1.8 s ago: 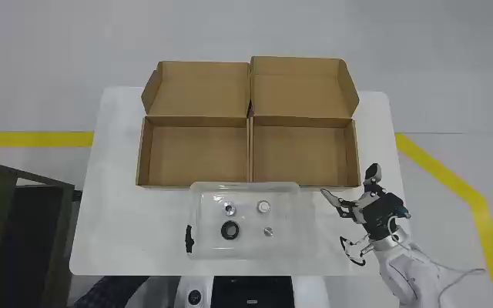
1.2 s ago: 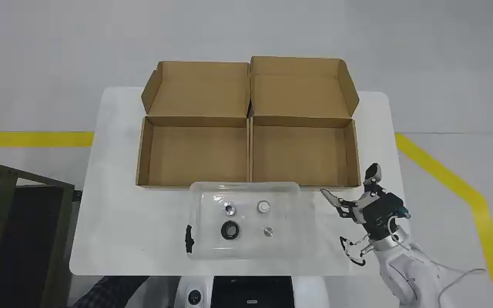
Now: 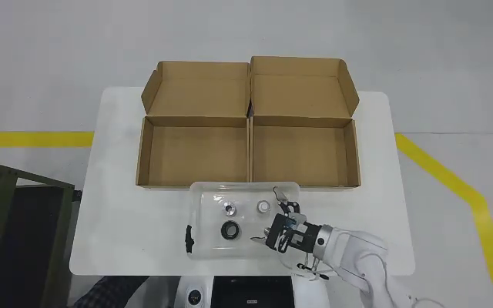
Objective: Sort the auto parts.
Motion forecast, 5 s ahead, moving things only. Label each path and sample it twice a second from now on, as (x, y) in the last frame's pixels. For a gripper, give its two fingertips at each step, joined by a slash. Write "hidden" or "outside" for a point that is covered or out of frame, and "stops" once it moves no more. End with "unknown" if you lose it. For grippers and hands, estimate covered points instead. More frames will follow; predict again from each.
white plastic bottle: (263, 207) (263, 207) (263, 207) (260, 209) (255, 207) (279, 185) (296, 170) (301, 162) (290, 149) (274, 137) (269, 136)
robot's right gripper: (251, 241)/(272, 190) (249, 240)/(268, 191) (251, 224)/(263, 195) (251, 216)/(257, 200) (248, 215)/(255, 198) (274, 186)/(281, 171) (295, 169)/(301, 157) (297, 164)/(303, 151) (281, 150)/(292, 139) (266, 138)/(278, 128) (261, 135)/(272, 126)

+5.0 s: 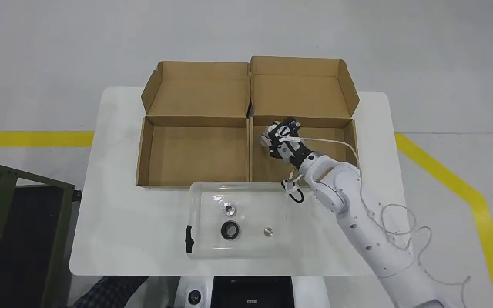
small vial with silver cap: (268, 232) (268, 232) (268, 232) (268, 232) (268, 232) hidden (268, 232) (268, 232) (264, 229) (256, 226) (258, 216)
robot's right gripper: (261, 135)/(272, 126) (253, 143)/(279, 121) (251, 175)/(284, 133) (256, 232)/(276, 177) (265, 253)/(274, 196) (268, 247)/(272, 200) (268, 248)/(269, 208) (266, 243)/(265, 216) (264, 234)/(263, 229) (254, 227)/(254, 222) (245, 224)/(246, 218)

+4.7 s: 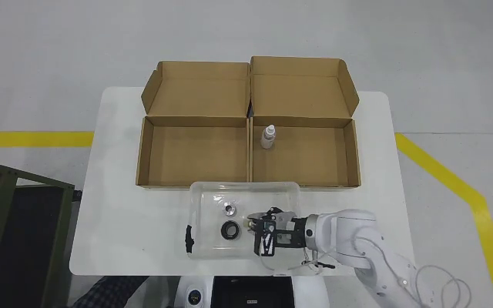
small vial with silver cap: (253, 224) (260, 211) (267, 198) (274, 186) (277, 172) (281, 159) (287, 146) hidden hidden hidden hidden
robot's right gripper: (249, 226)/(250, 221) (247, 218)/(248, 211) (264, 198)/(265, 192) (274, 188)/(275, 182) (275, 180)/(278, 174) (278, 161)/(281, 156) (282, 146)/(286, 142) (288, 144)/(291, 140) (282, 148)/(284, 144) (277, 150)/(283, 142) (274, 148)/(285, 133)

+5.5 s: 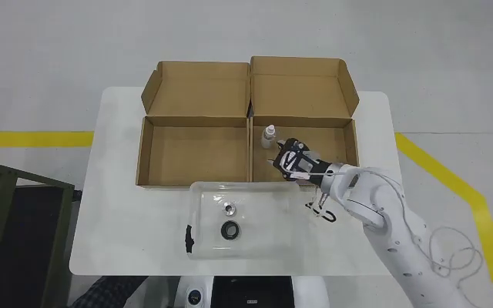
silver metal bushing: (230, 209) (230, 209) (230, 209) (230, 209) (230, 209) (230, 209) hidden hidden (223, 209) (234, 197) (257, 176)
robot's right gripper: (268, 163)/(279, 144) (244, 203)/(253, 177) (233, 213)/(239, 189) (233, 217)/(237, 194) (234, 217)/(237, 196) (229, 219)/(231, 198) (226, 219)/(228, 198) (223, 217)/(224, 203) (219, 217)/(221, 202) (226, 207)/(229, 191) (251, 182)/(256, 167)

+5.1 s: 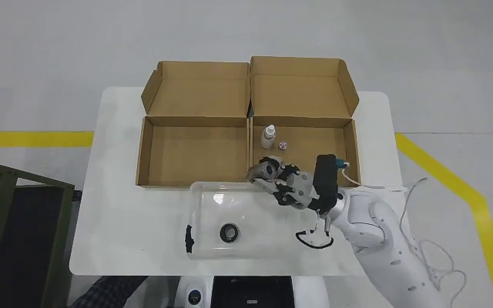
silver metal bushing: (262, 171) (266, 166) (257, 163) (241, 157) (230, 151) hidden hidden hidden hidden hidden (226, 136)
robot's right gripper: (254, 178)/(259, 163) (259, 173)/(264, 159) (250, 170)/(257, 156) (231, 163)/(240, 150) (218, 151)/(226, 138) (217, 137)/(225, 126) (218, 137)/(225, 127) (219, 139)/(226, 129) (218, 143)/(229, 127) (209, 144)/(221, 124) (201, 179)/(211, 152)

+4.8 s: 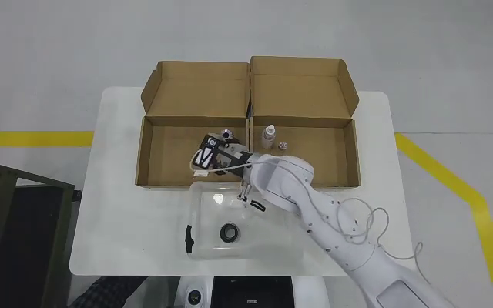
black cylindrical sleeve: (229, 233) (229, 233) (229, 233) (229, 233) (228, 233) (227, 234) (224, 233) (222, 223) (232, 205) (242, 192) (247, 181)
robot's right gripper: (202, 159)/(213, 136) (205, 209)/(213, 179) (220, 236)/(224, 202) (233, 243)/(234, 212) (232, 248)/(232, 218) (225, 249)/(225, 220) (219, 247)/(219, 224) (216, 236)/(218, 210) (226, 215)/(232, 189) (238, 198)/(246, 174) (240, 192)/(248, 168)

